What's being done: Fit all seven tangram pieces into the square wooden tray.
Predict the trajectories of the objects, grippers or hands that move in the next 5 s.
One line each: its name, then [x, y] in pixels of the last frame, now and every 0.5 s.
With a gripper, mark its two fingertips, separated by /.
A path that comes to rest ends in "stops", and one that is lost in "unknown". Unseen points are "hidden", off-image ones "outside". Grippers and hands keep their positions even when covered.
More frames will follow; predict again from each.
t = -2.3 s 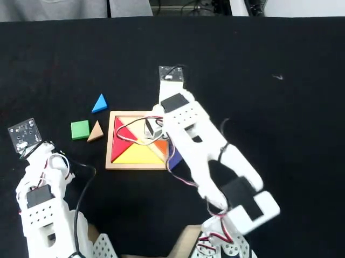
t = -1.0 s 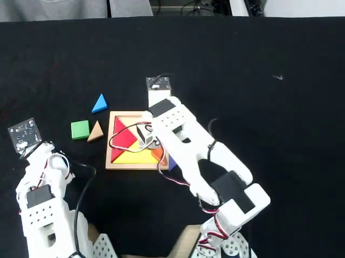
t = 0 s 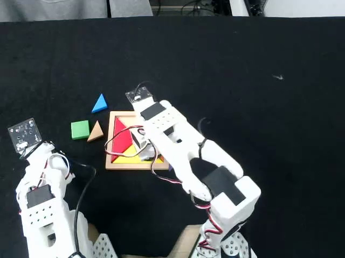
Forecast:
purple triangle: [175, 155] [175, 155] [175, 155] [182, 152] [189, 150] [196, 147] [198, 145] [198, 145] [197, 144] [196, 144] [187, 138]
right gripper: [148, 153]/[160, 147] [171, 132]/[183, 128] [170, 151]/[182, 145] [176, 150]/[188, 144] [182, 148]/[195, 143] [189, 147]/[201, 142] [188, 142]/[200, 138] [186, 142]/[200, 137] [187, 143]/[203, 137] [188, 144]/[203, 138] [180, 137]/[193, 131]

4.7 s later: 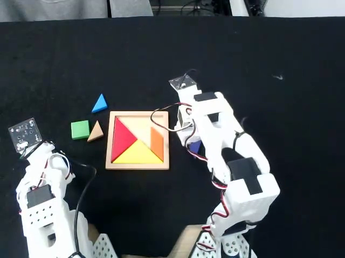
purple triangle: [195, 144] [181, 134] [165, 128] [157, 124] [156, 123] stops
left gripper: [50, 171]/[55, 169] [51, 170]/[56, 168] [52, 170]/[57, 168] [52, 170]/[57, 168] [53, 167]/[59, 166] [56, 160]/[62, 159] [60, 152]/[66, 152] [75, 129]/[86, 130] [88, 105]/[105, 108] [89, 103]/[107, 103] [87, 103]/[107, 104]
right gripper: [188, 144]/[202, 138] [174, 133]/[187, 127] [157, 126]/[170, 119] [150, 124]/[162, 116] [156, 123]/[169, 116] [174, 124]/[189, 118] [192, 124]/[209, 121] [199, 128]/[217, 125] stops

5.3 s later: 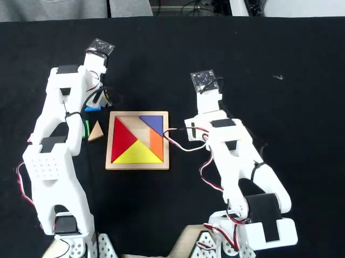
small blue triangle: [94, 105] [94, 105] [95, 106] [96, 106] [99, 105] [110, 108] [125, 136] stops
left gripper: [87, 102]/[106, 105] [86, 101]/[105, 110] [88, 101]/[106, 109] [90, 100]/[106, 108] [93, 99]/[109, 107] [106, 102]/[120, 111] [125, 126]/[130, 137] stops
right gripper: [198, 131]/[216, 127] [198, 131]/[216, 127] [198, 131]/[216, 127] [198, 131]/[216, 127] [198, 131]/[216, 127] [201, 130]/[219, 127] [217, 124]/[236, 124] stops

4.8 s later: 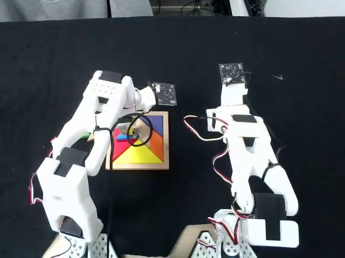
small blue triangle: [125, 135] [124, 136] [124, 136] [123, 137] [126, 137] [127, 132] [129, 127] [130, 121] [133, 118] [135, 116] [135, 116]
large red triangle: [122, 139] [122, 139] [122, 139] [122, 139] [122, 139] [122, 139] [122, 139] [122, 139] [122, 134] [121, 130] [121, 130]
large yellow triangle: [138, 154] [138, 154] [138, 154] [138, 154] [138, 154] [138, 154] [138, 154] [138, 154] [136, 151] [134, 148] [134, 148]
left gripper: [124, 126]/[129, 135] [123, 125]/[128, 133] [121, 124]/[126, 131] [119, 123]/[122, 139] [124, 127]/[129, 141] [126, 124]/[128, 138] [127, 119]/[125, 133] [128, 114]/[122, 129] [126, 113]/[121, 128] [120, 108]/[116, 124] [90, 97]/[86, 114]
right gripper: [217, 124]/[236, 123] [217, 124]/[236, 123] [217, 124]/[236, 123] [217, 124]/[236, 123] [216, 124]/[234, 123] [216, 124]/[234, 123] [216, 124]/[234, 123] [216, 124]/[234, 123] [216, 124]/[234, 123] [216, 124]/[234, 123] [207, 124]/[224, 122]

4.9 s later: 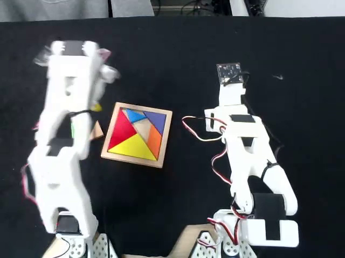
orange parallelogram: [154, 141] [154, 141] [154, 141] [154, 141] [154, 141] [154, 144] [154, 154] [158, 171] stops
purple triangle: [157, 120] [157, 120] hidden hidden hidden hidden hidden hidden [163, 148] stops
small blue triangle: [135, 116] [135, 116] hidden hidden hidden hidden hidden hidden [136, 138] stops
square wooden tray: [137, 135] [137, 135] [137, 135] [137, 135] [137, 135] [137, 137] [138, 146] [141, 162] stops
large red triangle: [121, 130] [121, 130] [121, 130] [121, 130] [121, 130] [121, 133] [121, 141] [125, 157] stops
large yellow triangle: [134, 148] [134, 148] [134, 148] [134, 148] [134, 148] [134, 150] [133, 159] [136, 176] stops
left gripper: [101, 94]/[98, 110] [45, 111]/[42, 128] [43, 131]/[40, 147] [37, 143]/[33, 157] [35, 148]/[31, 162] [35, 150]/[31, 164] [37, 151]/[32, 165] [38, 147]/[40, 156] [48, 129]/[72, 119] [62, 129]/[87, 116] [68, 128]/[90, 116]
right gripper: [216, 124]/[234, 123] [171, 127]/[184, 119] [144, 125]/[154, 118] [137, 123]/[146, 116] [134, 122]/[143, 115] [132, 124]/[141, 117] [132, 136]/[140, 128] [138, 150]/[146, 142] [154, 145]/[162, 137] [190, 149]/[200, 144] [190, 150]/[200, 145]

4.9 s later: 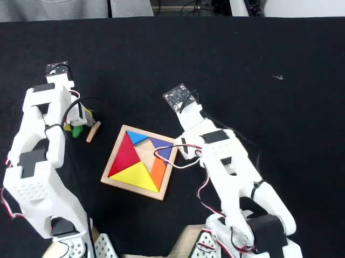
green square: [79, 128] [77, 127] hidden hidden hidden hidden hidden [146, 148] hidden [145, 148] [145, 148]
left gripper: [67, 128]/[91, 116] [69, 128]/[87, 116] [96, 126]/[113, 123] [126, 135]/[142, 141] [134, 142]/[150, 150] [136, 144]/[152, 152] [139, 148]/[157, 158] [137, 148]/[155, 158] [138, 148]/[158, 159] [97, 130]/[118, 138] [88, 130]/[103, 130]
right gripper: [190, 150]/[200, 145] [190, 150]/[200, 145] [191, 150]/[201, 144] [199, 144]/[209, 140] [204, 141]/[214, 138] stops

